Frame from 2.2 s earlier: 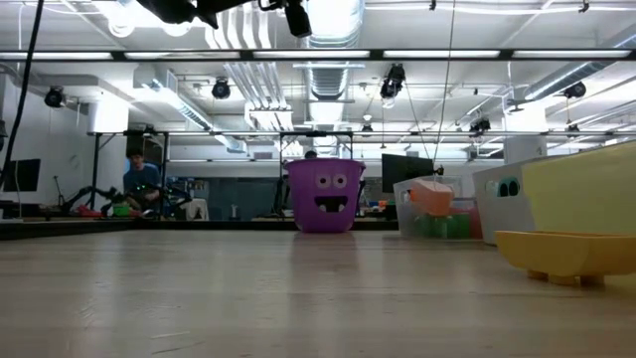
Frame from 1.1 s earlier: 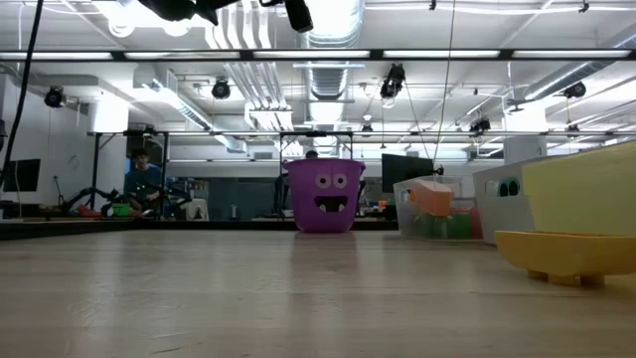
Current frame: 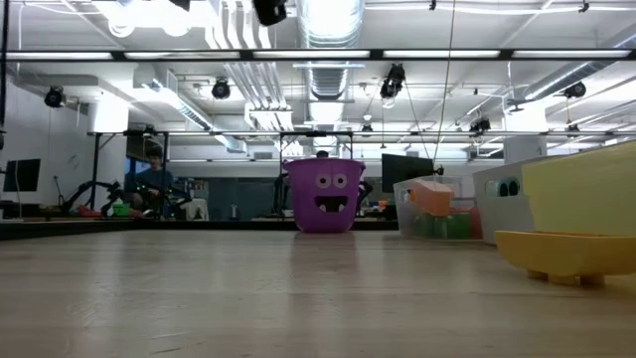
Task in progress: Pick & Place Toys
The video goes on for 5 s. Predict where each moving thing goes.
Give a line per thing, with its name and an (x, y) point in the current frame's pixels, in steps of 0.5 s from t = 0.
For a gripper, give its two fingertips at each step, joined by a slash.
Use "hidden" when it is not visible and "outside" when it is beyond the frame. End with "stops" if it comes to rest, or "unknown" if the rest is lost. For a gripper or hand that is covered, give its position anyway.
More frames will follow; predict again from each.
blue toy block: hidden hidden (434, 99) (467, 155) (468, 184) (462, 189) (462, 192) (461, 197) stops
robot's left gripper: outside (288, 39)/outside (282, 25)/outside (284, 21)/outside (282, 24)/outside (280, 26)/outside (277, 31)/outside (276, 32)/outside (276, 33)/outside (271, 23)/outside (241, 45)/outside
robot's right gripper: outside outside (410, 82)/(418, 91) (461, 161)/(471, 167) (469, 195)/(478, 197) (456, 199)/(465, 200) (457, 207)/(465, 208) (456, 206)/(466, 208) (448, 195)/(470, 200) (458, 175)/(477, 180) (465, 68)/(482, 98)

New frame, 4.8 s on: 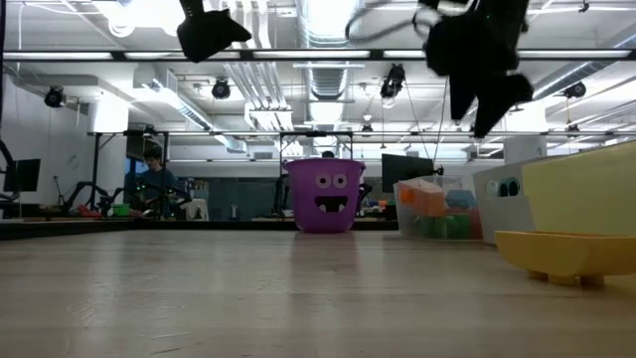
robot's left gripper: (251, 36)/outside (219, 48)/outside (154, 57)/outside (131, 76)/(96, 3) stops
robot's right gripper: (457, 129)/(478, 143) (472, 29)/(482, 68) (475, 46)/(436, 83) (530, 119)/(462, 145) (599, 202)/(502, 206) outside/(525, 229) (619, 203)/(508, 215) (561, 136)/(462, 174) (584, 126)/(461, 178) outside/(491, 174) (606, 187)/(481, 208)

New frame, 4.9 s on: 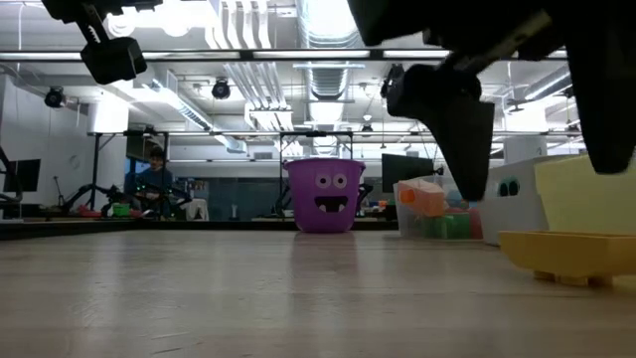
yellow curved toy block: (576, 257) (576, 257) (567, 255) (565, 255) (557, 253) (537, 239) (484, 174) (423, 97) (428, 100) (455, 132) (484, 174)
robot's left gripper: (131, 79)/(95, 7) (131, 79)/(96, 7) (131, 79)/(96, 7) (131, 79)/(95, 7) (131, 79)/(95, 7) (131, 79)/(96, 8) (131, 79)/(96, 8) (130, 79)/(97, 7) (133, 78)/(101, 5) (219, 9)/outside (227, 19)/outside
robot's right gripper: (588, 169)/(471, 195) (610, 219)/(490, 224) (612, 243)/(491, 237) (625, 260)/(500, 248) (609, 267)/(508, 255) (590, 256)/(501, 248) (544, 202)/(474, 211) (427, 104)/(411, 127) (408, 90)/(416, 108) (437, 123)/(459, 134) (468, 175)/(493, 179)

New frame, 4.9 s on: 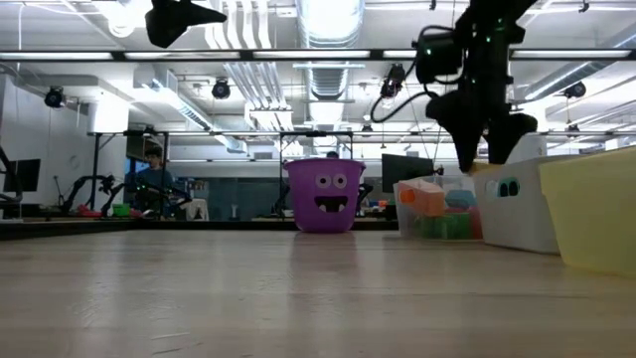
yellow curved toy block: (484, 170) (484, 190) (481, 195) (480, 197) (480, 198) stops
robot's left gripper: (227, 18)/outside (227, 21)/outside (230, 20)/outside (230, 21)/outside (229, 22)/outside (229, 22)/outside (228, 21)/outside outside outside (164, 0)/outside (165, 16)/(164, 14)
robot's right gripper: (466, 169)/(491, 172) (472, 196)/(496, 199) (465, 199)/(489, 203) (464, 199)/(490, 203) (462, 199)/(491, 203) (463, 194)/(492, 200) (447, 140)/(475, 154) (458, 63)/(480, 92) (468, 35)/(468, 36) outside/(498, 2) outside

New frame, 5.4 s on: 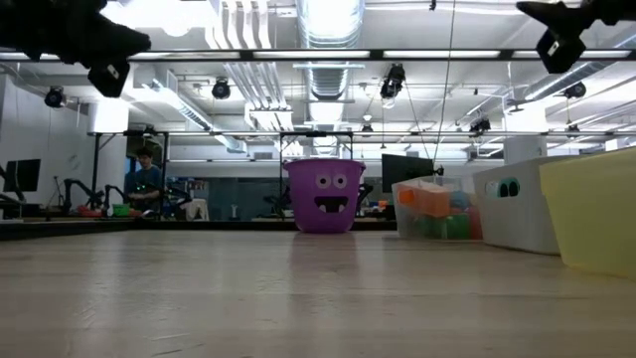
robot's left gripper: (151, 41)/(150, 39) (145, 72)/(143, 70) (135, 77)/(133, 74) (139, 111)/(137, 109) (138, 139)/(135, 138) stops
robot's right gripper: outside/(513, 8) outside/(531, 11) outside/(543, 0) outside/(544, 31) (591, 33)/(546, 65) (591, 39)/(545, 67) stops

